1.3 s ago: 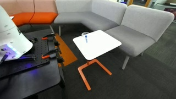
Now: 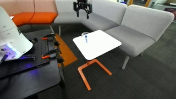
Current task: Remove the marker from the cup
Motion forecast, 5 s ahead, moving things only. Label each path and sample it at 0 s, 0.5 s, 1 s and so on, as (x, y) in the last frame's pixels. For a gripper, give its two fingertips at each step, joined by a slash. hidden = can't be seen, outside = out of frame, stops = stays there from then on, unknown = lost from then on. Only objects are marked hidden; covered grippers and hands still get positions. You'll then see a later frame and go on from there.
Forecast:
gripper: (88, 18)/(79, 17) (94, 29)/(88, 28) (91, 30)/(88, 30) (89, 32)/(86, 31) (86, 34)/(83, 33) (89, 35)/(85, 33) (88, 37)/(85, 36) (87, 39)/(84, 38) (87, 38)/(86, 38) (88, 35)/(88, 35) (89, 36)/(85, 35)

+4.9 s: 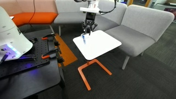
blue marker: (84, 40) (84, 40) (84, 40) (84, 40) (84, 40) (85, 39) (87, 31) (93, 28) (99, 32) (103, 37) (101, 40)
gripper: (90, 35)/(86, 34) (87, 37)/(84, 36) (87, 38)/(84, 37) (86, 40)/(83, 38) (85, 40)/(83, 39) (86, 39)/(85, 38) (87, 31)/(85, 30) (95, 24)/(93, 24) (99, 34)/(98, 33) (103, 36)/(102, 36) (100, 40)/(98, 37)

